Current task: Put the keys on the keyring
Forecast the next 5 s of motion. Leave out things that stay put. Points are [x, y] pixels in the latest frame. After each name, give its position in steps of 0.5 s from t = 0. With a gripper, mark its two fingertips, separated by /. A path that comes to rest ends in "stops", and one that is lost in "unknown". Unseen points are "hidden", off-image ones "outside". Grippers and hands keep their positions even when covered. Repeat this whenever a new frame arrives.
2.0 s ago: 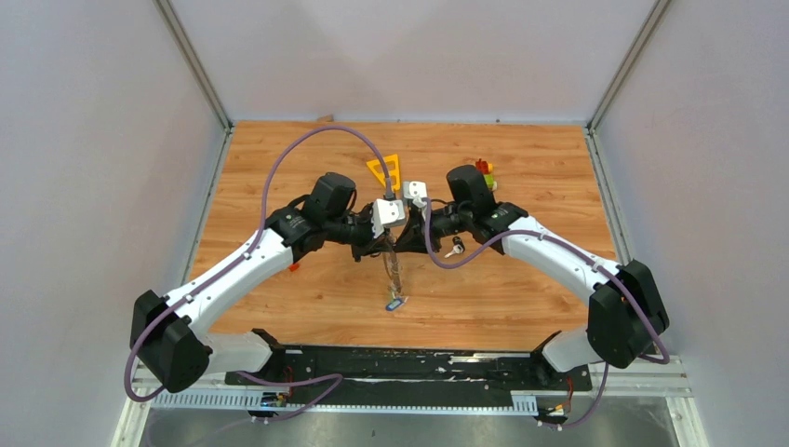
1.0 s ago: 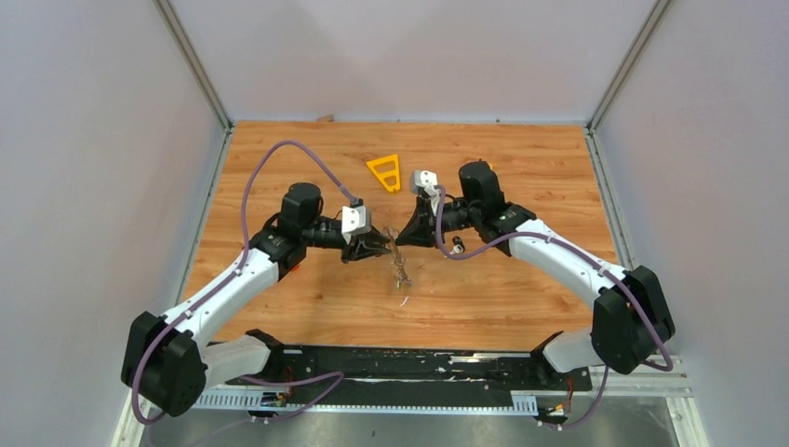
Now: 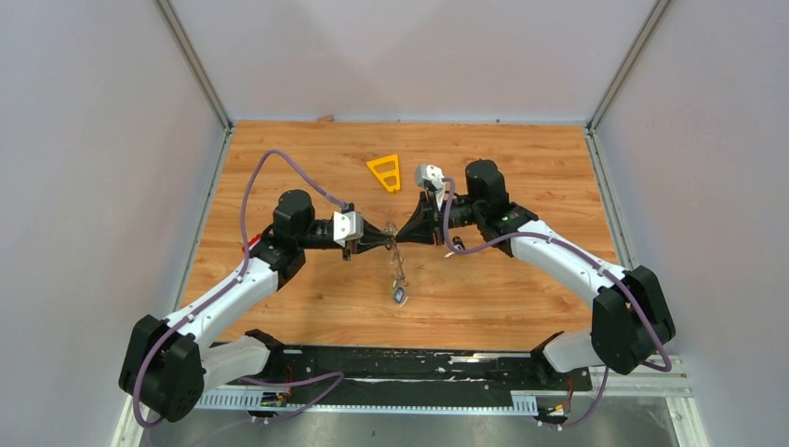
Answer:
black-headed key: [388, 243] [387, 243] [386, 243] [386, 243] [387, 241] [387, 243] [387, 244] [383, 243] [374, 249] stops

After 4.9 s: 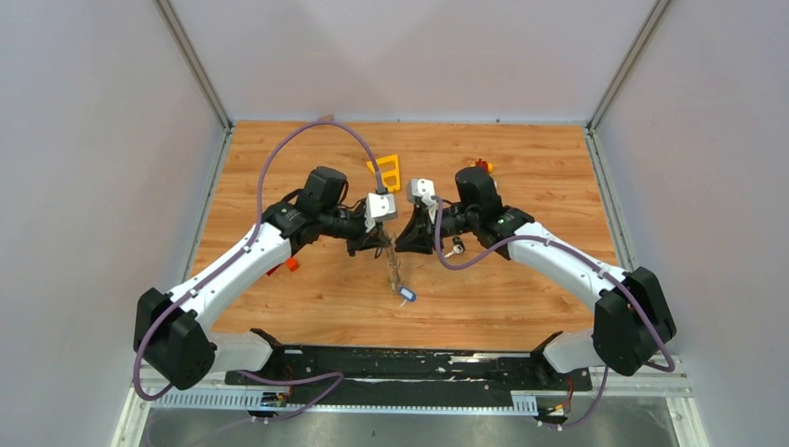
large metal keyring with blue and green tags: [393, 264] [397, 267] [397, 268] [397, 270] [396, 270] [393, 272] [394, 272] [394, 272] [396, 272] [402, 261] [402, 251]
black-headed key: [378, 251] [381, 249] [385, 251] [384, 253] [384, 254] [383, 253] [383, 254] [383, 254] [384, 257] [385, 245] [387, 237]
right gripper: [396, 242]/[396, 251] [393, 248]/[395, 253] [398, 247]/[399, 254] [399, 246]/[399, 254] [399, 247]/[399, 255] [398, 248]/[398, 256] [398, 249]/[398, 256] [397, 249]/[398, 256] [397, 251]/[398, 255] [400, 240]/[401, 243] [401, 230]/[402, 234]

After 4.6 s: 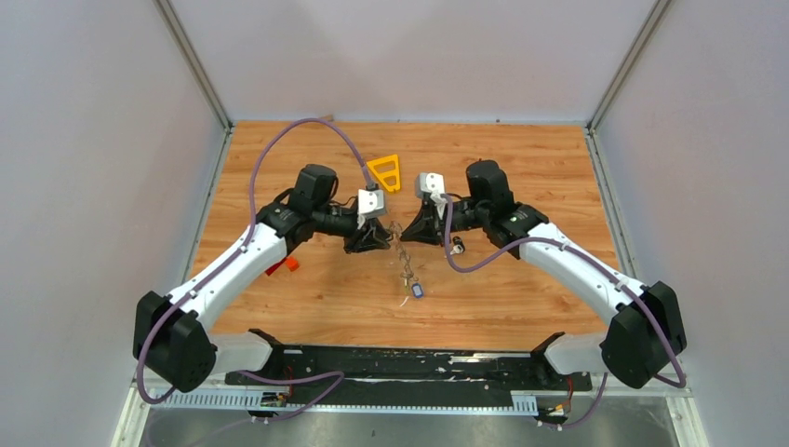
large metal keyring with blue and green tags: [404, 257] [401, 249] [402, 240] [409, 240] [401, 240] [400, 247] [390, 260] [395, 260] [399, 259] [399, 256] [399, 252]
left gripper: [391, 235]/[388, 247] [395, 229]/[393, 240] [399, 226]/[398, 235] [399, 225]/[398, 231] [392, 224]/[390, 231] [395, 222]/[393, 231] [398, 223]/[395, 229] [395, 230]/[392, 237] [386, 244]/[384, 252] [381, 249]/[380, 259] [383, 242]/[382, 253]
right gripper: [401, 236]/[402, 240] [401, 228]/[403, 231] [401, 220]/[403, 224] [400, 217]/[401, 222] [402, 223]/[403, 226] [403, 226]/[404, 230] [400, 234]/[401, 237] [401, 237]/[402, 241] [401, 241]/[402, 245] [399, 239]/[401, 244] [399, 234]/[400, 238]

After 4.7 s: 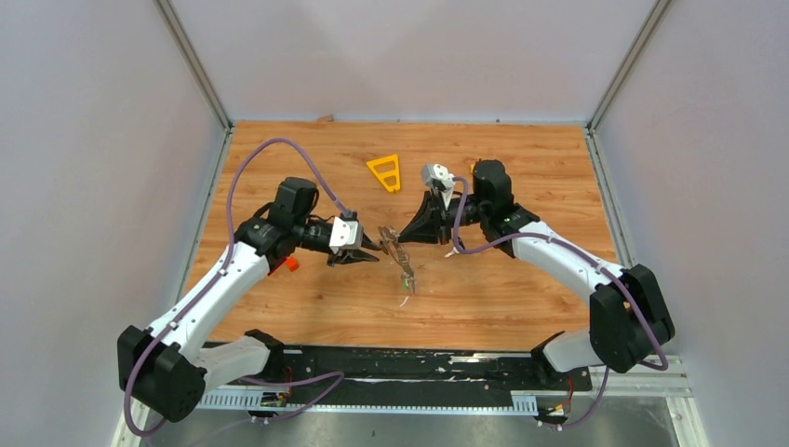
large metal keyring with blue and green tags: [398, 254] [400, 250] [402, 245] [403, 240] [404, 237] [407, 239] [405, 244] stops
black-headed key: [385, 247] [387, 240] [390, 233] [393, 226] [396, 220] [399, 221] [399, 222] [399, 224] stops
left gripper: [380, 248]/[380, 259] [386, 237]/[385, 248] [392, 226]/[389, 237] [397, 217]/[394, 226] [400, 214]/[398, 222] [403, 214]/[401, 220] [402, 216]/[400, 221] stops
right gripper: [398, 237]/[399, 242] [400, 231]/[401, 235] [401, 224]/[402, 228] [402, 218]/[403, 221] [404, 214]/[405, 218] [406, 216]/[407, 219] stops

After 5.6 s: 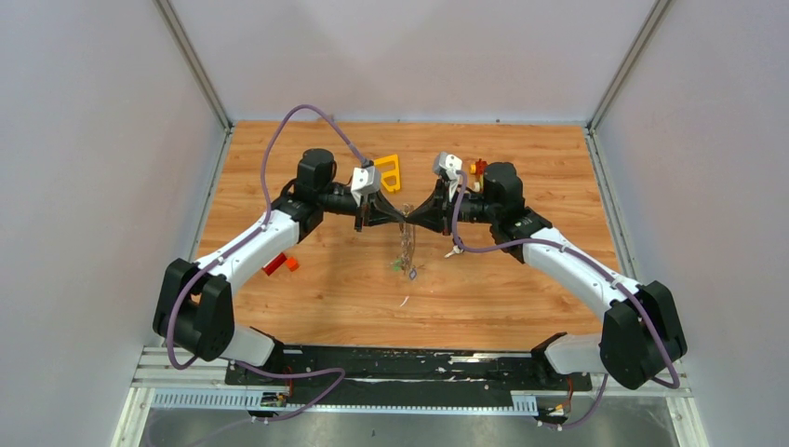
large metal keyring with blue and green tags: [408, 242] [400, 247] [394, 248] [391, 240] [393, 246] [398, 240] [403, 235] [407, 232] [411, 230] stops
black-headed key: [401, 225] [393, 230] [385, 232] [374, 233] [372, 243] [375, 239] [384, 232] [388, 229] [390, 227] stops
left gripper: [404, 217]/[402, 221] [399, 222]/[396, 226] [393, 223]/[389, 228] [385, 218]/[380, 223] [382, 226]/[376, 230] [386, 221]/[381, 226] [393, 217]/[388, 222] [397, 213]/[392, 219] [399, 210]/[394, 216] stops
right gripper: [407, 217]/[408, 221] [408, 217]/[406, 223] [407, 217]/[404, 227] [405, 221]/[402, 233] [405, 218]/[403, 229] [407, 217]/[403, 233] [404, 221]/[401, 239] [406, 223]/[403, 236] [409, 223]/[406, 231] stops

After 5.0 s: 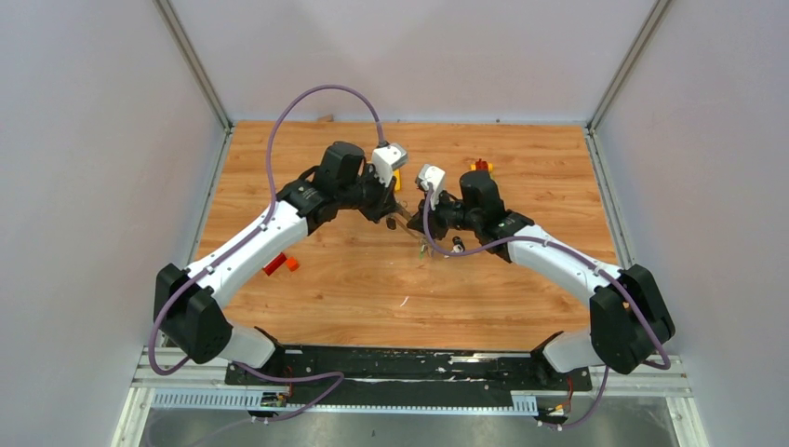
left gripper: [398, 205]/[393, 211] [398, 205]/[393, 211] [398, 205]/[393, 211] [399, 204]/[394, 210] [399, 204]/[394, 210] [396, 208]/[392, 215] [394, 212]/[391, 221] [393, 213]/[392, 226] [392, 215]/[394, 231] [392, 212]/[396, 229] [390, 205]/[392, 223]

